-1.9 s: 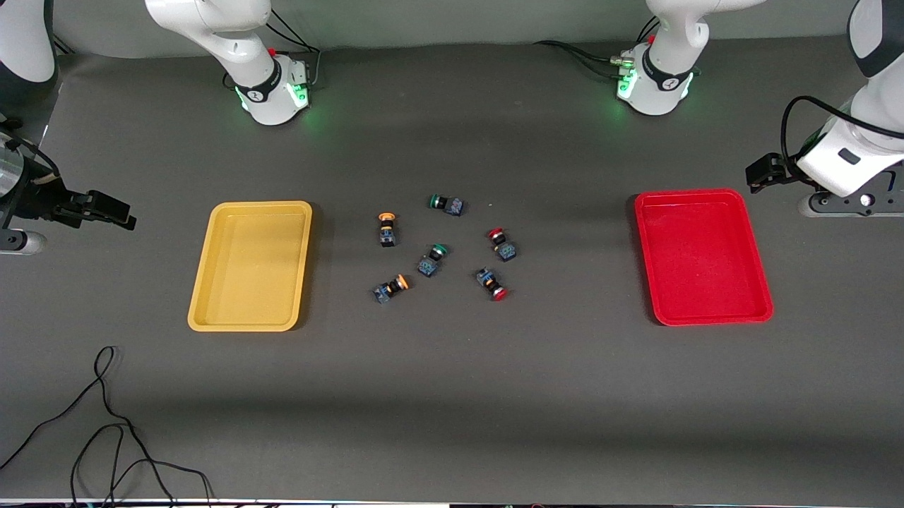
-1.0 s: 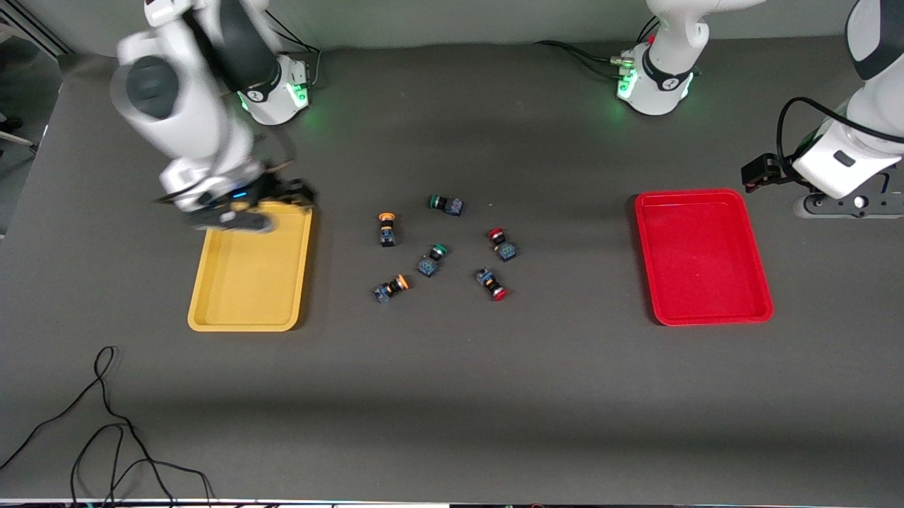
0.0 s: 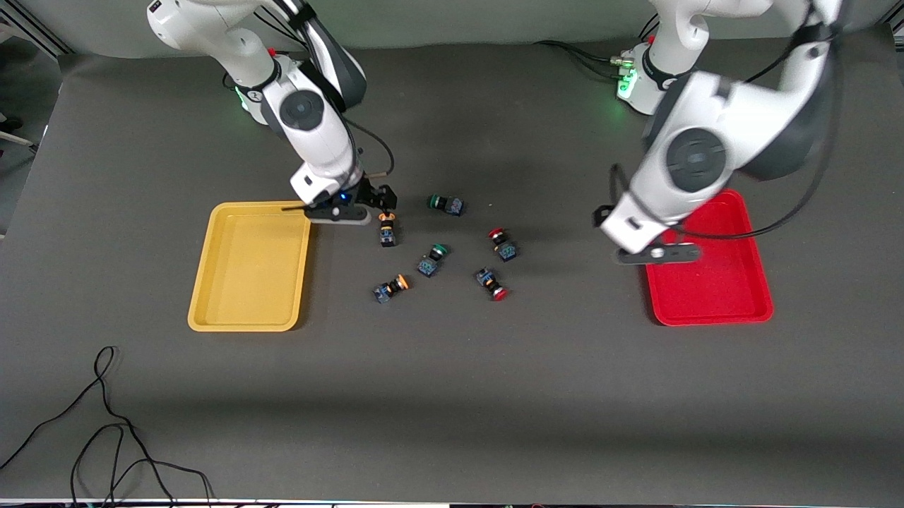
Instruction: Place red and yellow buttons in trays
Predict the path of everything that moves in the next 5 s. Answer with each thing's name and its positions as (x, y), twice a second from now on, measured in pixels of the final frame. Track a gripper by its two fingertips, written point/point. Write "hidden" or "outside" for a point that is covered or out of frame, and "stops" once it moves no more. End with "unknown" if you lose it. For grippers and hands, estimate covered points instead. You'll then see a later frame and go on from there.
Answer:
yellow-capped push button: (387, 229) (387, 229) (387, 229) (374, 224) (283, 245) (229, 269) (231, 281) stops
red-capped push button: (501, 244) (501, 244) hidden hidden hidden hidden (696, 258) (685, 240) hidden hidden (679, 234)
robot's left gripper: (609, 226)/(657, 223) (528, 255)/(566, 241) (497, 260)/(530, 242) (492, 257)/(522, 240) (500, 252)/(513, 245) (579, 253)/(596, 246) (689, 263)/(707, 259) (685, 243)/(702, 239) (666, 234)/(706, 228) (561, 261)/(599, 245) (490, 296)/(516, 271)
robot's right gripper: (350, 213)/(387, 215) (364, 234)/(398, 236) (374, 239)/(394, 239) (366, 236)/(379, 237) (277, 259)/(292, 259) (206, 287)/(220, 286) (223, 292)/(236, 291) (210, 295)/(245, 294) (299, 276)/(335, 287) (369, 279)/(394, 306) (383, 289)/(406, 314)

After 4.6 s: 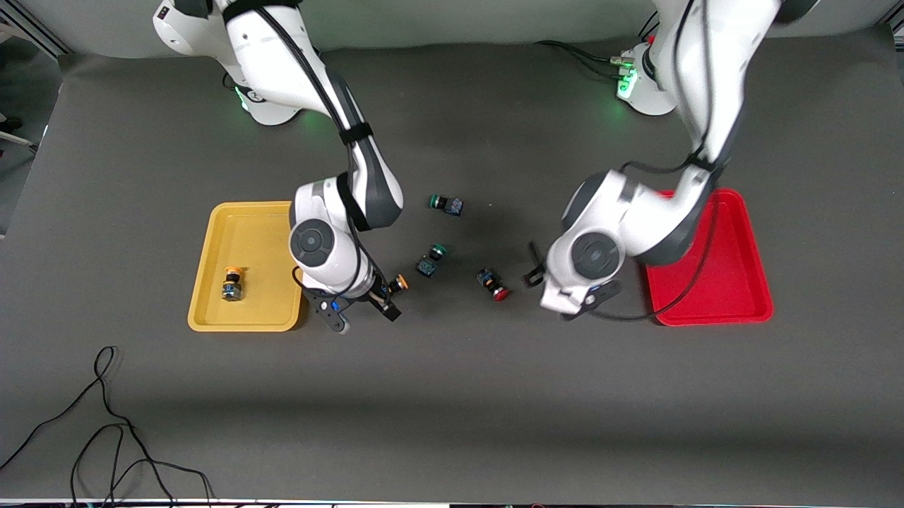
yellow-capped push button: (391, 288) (395, 288) (395, 287) (395, 286) (395, 285) (393, 284) (388, 282) (284, 282) (237, 280) (260, 278) (270, 278)
red-capped push button: (492, 284) (492, 284) hidden hidden hidden hidden (720, 265) stops
robot's left gripper: (537, 274)/(572, 254) (482, 293)/(508, 268) (477, 292)/(501, 270) (490, 282)/(500, 274) (585, 266)/(599, 260) (692, 265)/(706, 263) (714, 268)/(728, 267) (713, 266)/(742, 263) (717, 262)/(760, 257) (718, 242)/(767, 237) (737, 232)/(793, 229)
robot's right gripper: (369, 284)/(393, 311) (383, 289)/(406, 314) (382, 288)/(405, 314) (381, 286)/(403, 313) (377, 284)/(400, 311) (379, 283)/(397, 305) (377, 286)/(386, 295) (280, 290)/(293, 295) (225, 292)/(238, 291) (258, 284)/(275, 282) (221, 288)/(258, 287)

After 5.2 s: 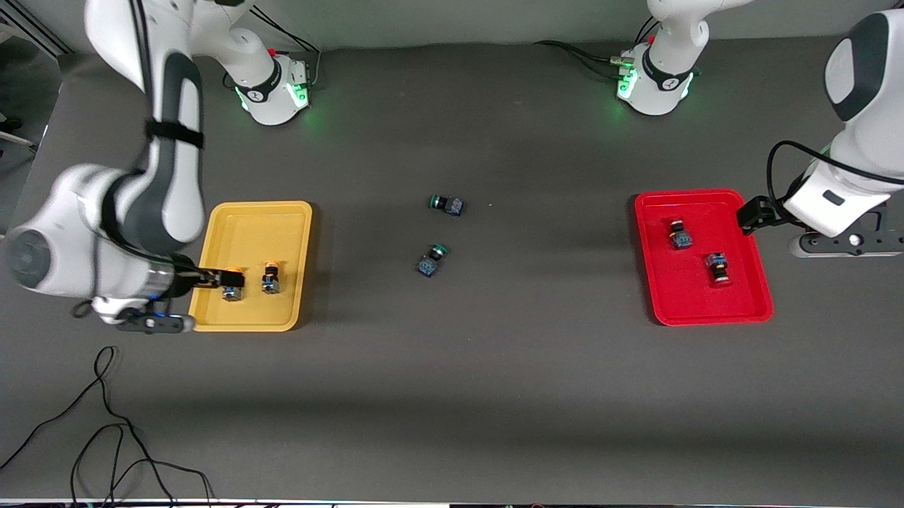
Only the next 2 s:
robot's left gripper: (747, 232)/(806, 229) (759, 226)/(819, 224) (760, 223)/(820, 221) (762, 223)/(822, 221) (773, 212)/(836, 209)
robot's right gripper: (200, 280)/(240, 282) (149, 265)/(194, 269) (95, 254)/(141, 259) (84, 238)/(131, 242) (82, 227)/(130, 231)

